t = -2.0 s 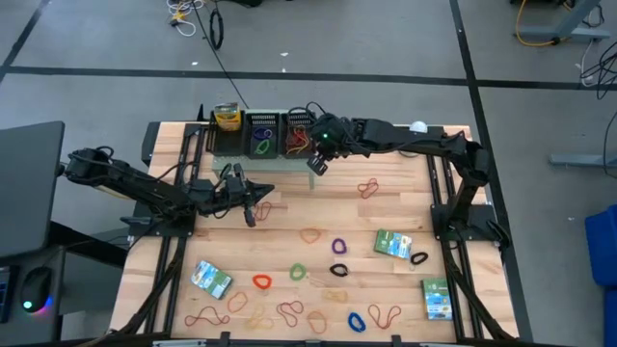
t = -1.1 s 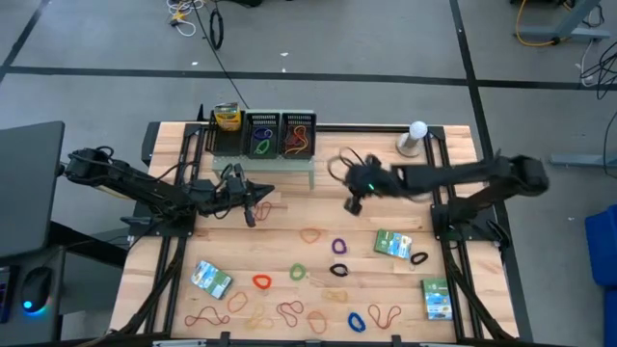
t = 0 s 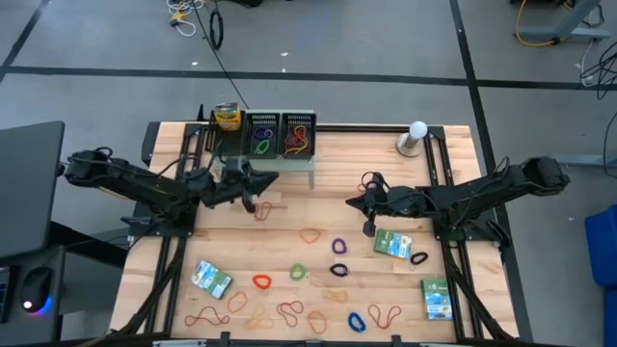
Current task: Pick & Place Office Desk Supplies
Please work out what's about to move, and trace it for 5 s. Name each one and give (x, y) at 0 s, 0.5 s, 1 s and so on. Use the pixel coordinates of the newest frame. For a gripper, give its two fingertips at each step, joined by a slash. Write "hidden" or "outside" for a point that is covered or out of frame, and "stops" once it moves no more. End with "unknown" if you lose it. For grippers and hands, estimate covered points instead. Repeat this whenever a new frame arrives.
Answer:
robot's left gripper: (279, 175)/(279, 176) (304, 231)/(304, 232) (297, 260)/(298, 268) (266, 274)/(265, 284) (277, 281)/(277, 284) (289, 270)/(289, 270) (292, 262)/(292, 263) (297, 255)/(298, 256) (307, 262)/(310, 267) (313, 259)/(316, 267) (312, 259)/(315, 267)
robot's right gripper: (346, 202)/(346, 202) (346, 202)/(346, 202) (346, 202)/(346, 202) (347, 212)/(347, 211) (347, 245)/(347, 240) (344, 260)/(344, 255) (340, 267)/(340, 261) (337, 260)/(337, 260) (333, 256)/(333, 255) (346, 256)/(348, 249) (346, 257)/(346, 253)

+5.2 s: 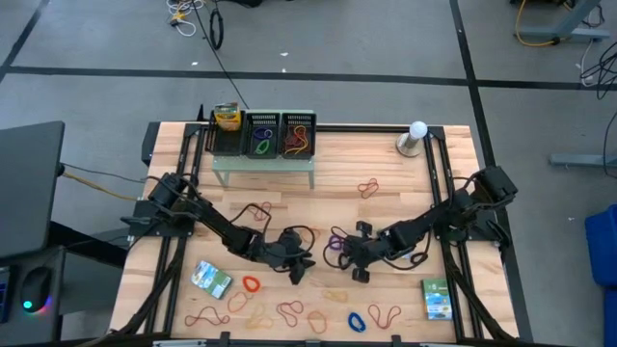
black hair tie: (344, 260) (332, 253) (324, 249) (307, 229) hidden hidden hidden hidden hidden (260, 145) (260, 145)
robot's left gripper: (312, 256)/(316, 264) (316, 249)/(322, 259) (321, 250)/(322, 254) (306, 236)/(307, 237) (275, 178)/(275, 178) (257, 135)/(258, 136) (258, 138)/(260, 140) (253, 132)/(259, 140) (278, 180)/(278, 180) (289, 211)/(289, 212) (294, 224)/(294, 225)
robot's right gripper: (346, 255)/(346, 254) (332, 248)/(332, 247) (325, 245)/(326, 244) (324, 243)/(327, 235) (326, 240)/(326, 239) (326, 241)/(326, 239) (326, 240)/(326, 240) (326, 241)/(326, 240) (326, 237)/(326, 236) (334, 235)/(335, 234) (402, 236)/(403, 235)

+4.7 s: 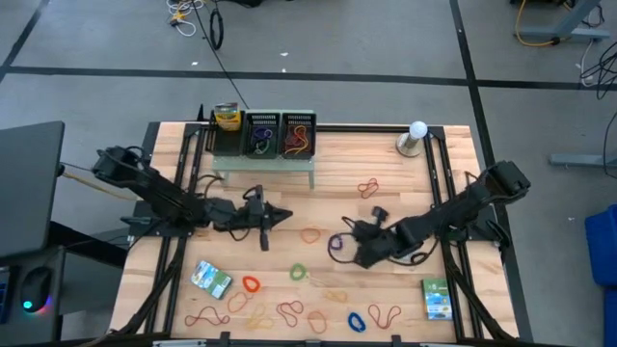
green and blue box: (393, 244) (392, 245) (375, 245) (366, 245) (365, 245) (361, 244) (352, 255) (351, 263) (351, 269) (348, 265) (343, 268)
robot's right gripper: (356, 233)/(356, 232) (412, 242)/(412, 242) (380, 255)/(381, 254) (383, 260)/(381, 247) (380, 251)/(376, 240) (371, 252)/(371, 251) (361, 259)/(361, 259) (361, 277)/(361, 276) (356, 275)/(356, 274) (352, 270)/(352, 269) (345, 270)/(345, 269)

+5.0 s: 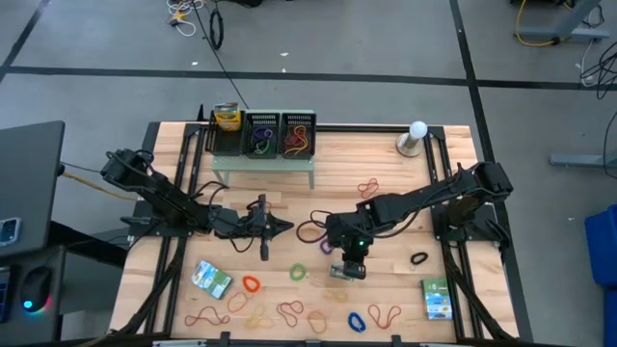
robot's left gripper: (294, 225)/(294, 225) (294, 225)/(294, 225) (294, 225)/(294, 225) (294, 225)/(294, 225) (294, 225)/(294, 226) (294, 225)/(294, 225) (293, 221)/(294, 221) (293, 221)/(294, 222) (293, 221)/(294, 222) (293, 221)/(294, 222) (289, 209)/(289, 210)
robot's right gripper: (345, 270)/(345, 269) (343, 266)/(344, 265) (343, 262)/(344, 260) (343, 265)/(344, 256) (342, 266)/(344, 254) (343, 257)/(345, 243) (351, 238)/(352, 230) (363, 249)/(363, 248) (363, 272)/(366, 259) (347, 281)/(352, 262) (343, 273)/(346, 264)

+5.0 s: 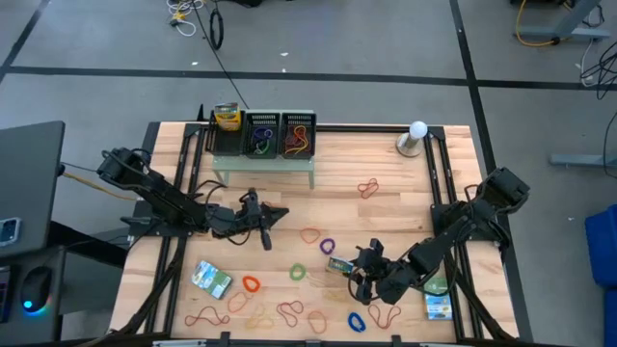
green and blue box: (340, 265) (333, 265) (299, 230) (286, 228) (278, 227) stops
robot's left gripper: (289, 209)/(289, 210) (273, 198)/(274, 198) (268, 194)/(269, 194) (264, 191)/(265, 192) (265, 192)/(265, 192) (265, 193)/(265, 193) (266, 194)/(266, 194) (266, 194)/(266, 194) (267, 196)/(267, 196) (272, 190)/(272, 191) (284, 201)/(284, 203)
robot's right gripper: (343, 273)/(346, 264) (336, 268)/(337, 262) (302, 235)/(303, 229) (285, 231)/(285, 224) (283, 227)/(283, 221) (282, 230)/(281, 223) (283, 230)/(282, 219) (283, 227)/(282, 210) (316, 222)/(316, 208) (343, 208)/(343, 208) (351, 203)/(351, 203)

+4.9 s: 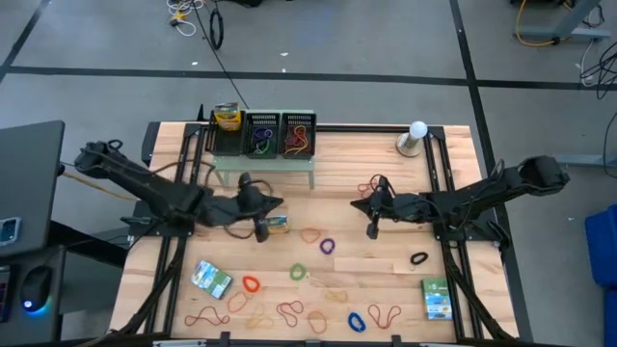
green and blue box: (277, 225) (277, 225) (277, 225) (275, 222) (264, 212) (247, 164) (229, 123) (228, 125) (228, 127) stops
robot's left gripper: (283, 199)/(284, 200) (278, 212)/(280, 219) (279, 214)/(283, 231) (280, 222)/(281, 231) (269, 210)/(269, 216) (244, 159)/(244, 166) (226, 121)/(227, 128) (221, 126)/(221, 132) (222, 125)/(223, 131) (227, 125)/(227, 131) (230, 126)/(230, 132)

